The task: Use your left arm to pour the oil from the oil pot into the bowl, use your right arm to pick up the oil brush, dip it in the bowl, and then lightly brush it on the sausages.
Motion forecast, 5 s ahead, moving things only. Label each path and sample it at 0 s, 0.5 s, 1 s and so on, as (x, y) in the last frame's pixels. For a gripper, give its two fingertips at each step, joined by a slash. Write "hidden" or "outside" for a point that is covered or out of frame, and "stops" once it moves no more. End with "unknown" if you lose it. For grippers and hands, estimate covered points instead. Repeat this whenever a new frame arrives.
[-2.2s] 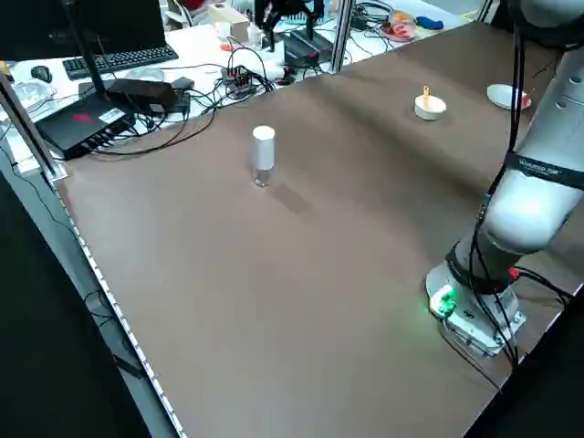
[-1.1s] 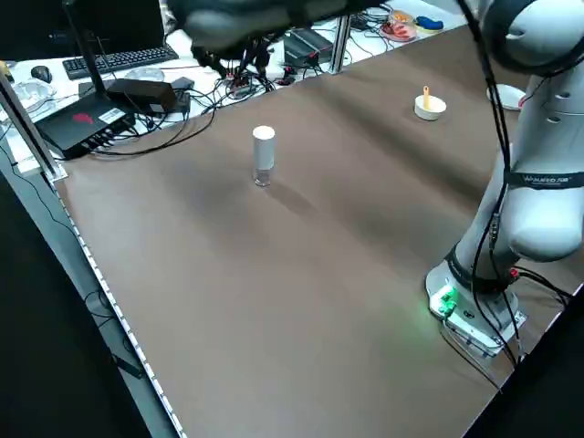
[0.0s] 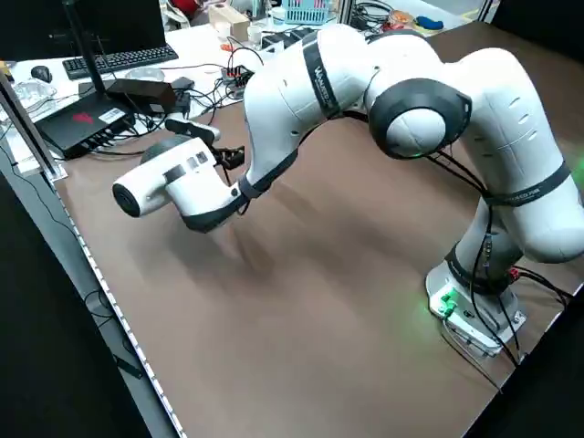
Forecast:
clear oil bottle with white top: hidden hidden hidden hidden hidden hidden hidden hidden hidden (267, 130) (288, 116)
robot's left gripper: (242, 147)/(212, 138) (251, 148)/(224, 141) (258, 149)/(231, 141) (262, 154)/(236, 145) (253, 160)/(226, 151) (270, 160)/(244, 151) (275, 154)/(250, 144) (276, 154)/(251, 145) (274, 143)/(256, 137) (274, 127)/(260, 122) (302, 107)/(289, 101)

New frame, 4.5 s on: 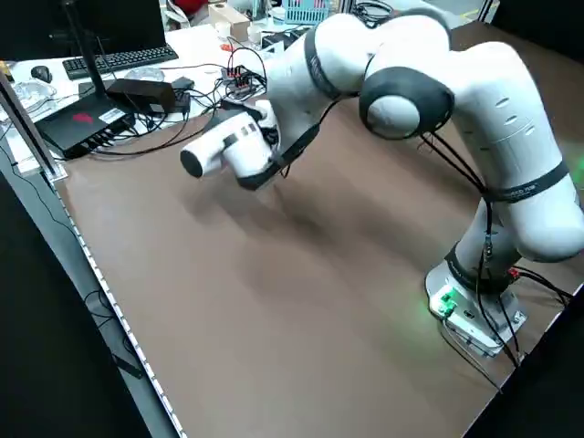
clear oil bottle with white top: (267, 130) (289, 115) (316, 102) (349, 95) (383, 90) (406, 89) (424, 89) (429, 88) (420, 86) (398, 82) (375, 79)
robot's left gripper: (275, 126)/(261, 121) (303, 107)/(290, 101) (329, 97)/(315, 93) (368, 90)/(355, 88) (395, 92)/(380, 91) (418, 95)/(404, 93) (432, 95)/(418, 92) (428, 95)/(415, 91) (427, 94)/(414, 89) (421, 89)/(408, 85) (396, 79)/(382, 76)

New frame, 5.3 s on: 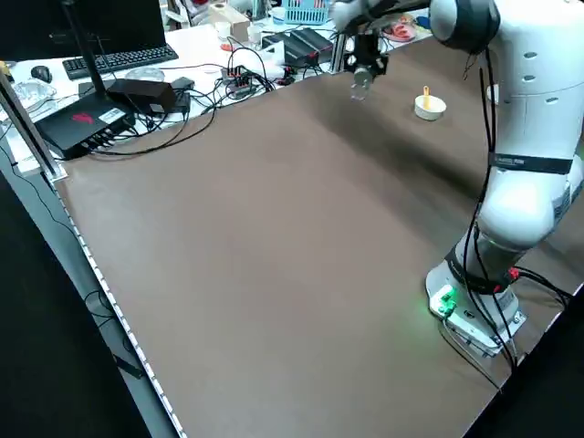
clear oil bottle with white top: (363, 77) (327, 94) (291, 111) hidden hidden hidden hidden hidden hidden hidden hidden
robot's left gripper: (371, 83)/(357, 81) (335, 97)/(321, 96) (305, 114)/(291, 111) (296, 119)/(283, 115) (292, 123)/(281, 119) (289, 134)/(276, 129) (287, 140)/(275, 133) (287, 153)/(276, 145) (288, 155)/(275, 146) (287, 161)/(270, 150) (281, 164)/(264, 154)
robot's right gripper: (520, 4)/(518, 9) (494, 29)/(495, 30) (452, 56)/(455, 56) (436, 62)/(439, 62) (433, 69)/(436, 69) (424, 76)/(427, 76) (426, 85)/(430, 85) (427, 90)/(430, 91) stops

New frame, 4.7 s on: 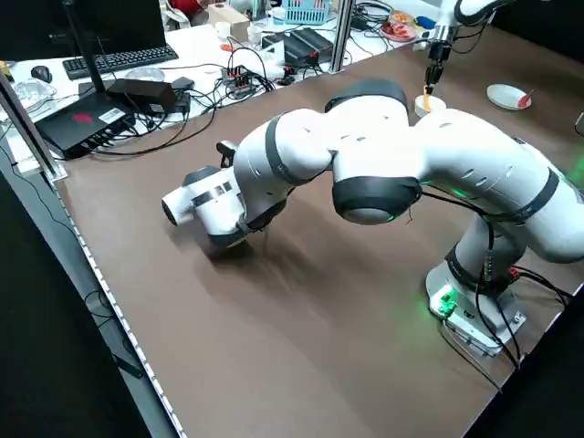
orange-handled oil brush: (426, 99) hidden hidden hidden (425, 98) (445, 83) (464, 68) (484, 55) (509, 66) (519, 77) (519, 82)
robot's left gripper: (286, 163)/(269, 152) (277, 164)/(258, 153) (268, 164)/(245, 149) (266, 106)/(240, 97) (297, 94)/(275, 86) (338, 73)/(315, 68) (373, 60)/(345, 56) (372, 41)/(342, 39) (364, 36)/(336, 37) (343, 27)/(316, 29) (335, 25)/(308, 28)
robot's right gripper: (427, 92)/(429, 93) (427, 92)/(429, 93) (427, 92)/(429, 93) (427, 92)/(428, 92) (427, 90)/(428, 90) (434, 85)/(435, 85) (454, 63)/(454, 63) (487, 40)/(487, 39) (511, 49)/(511, 49) (518, 68)/(518, 67) (515, 77)/(515, 77)

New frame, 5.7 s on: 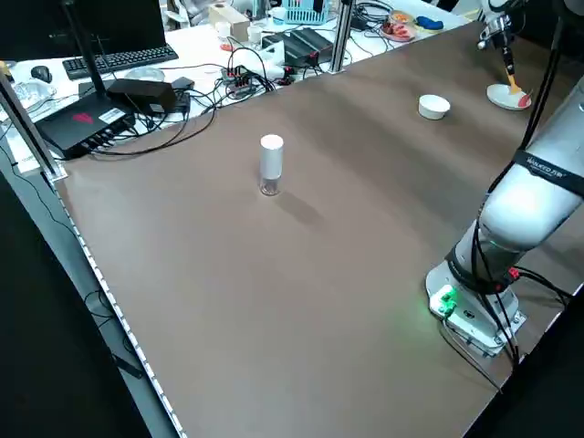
robot's left gripper: (343, 3)/(318, 10) (340, 13)/(315, 20) (341, 12)/(316, 19) (338, 25)/(313, 27) stops
robot's right gripper: (513, 74)/(513, 74) (514, 67)/(514, 67) (514, 74)/(514, 75) (510, 82)/(509, 83) (514, 77)/(514, 77) (516, 66)/(516, 66) (509, 73)/(509, 74) (509, 82)/(509, 82) (510, 85)/(510, 85) (513, 80)/(513, 80) (514, 68)/(514, 69)

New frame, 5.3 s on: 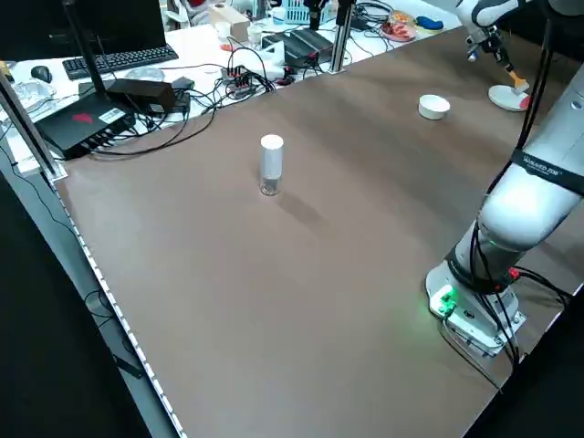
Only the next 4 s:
orange-handled oil brush: (517, 81) (516, 87) (515, 93) (508, 93) (496, 91) (481, 85) (462, 77) (449, 83) (437, 90)
robot's right gripper: (512, 68)/(512, 69) (510, 75)/(510, 75) (510, 82)/(510, 82) (503, 84)/(503, 84) (494, 78)/(494, 78) (485, 72)/(485, 72) (465, 63)/(465, 63) (450, 64)/(449, 63) (442, 79)/(442, 79)

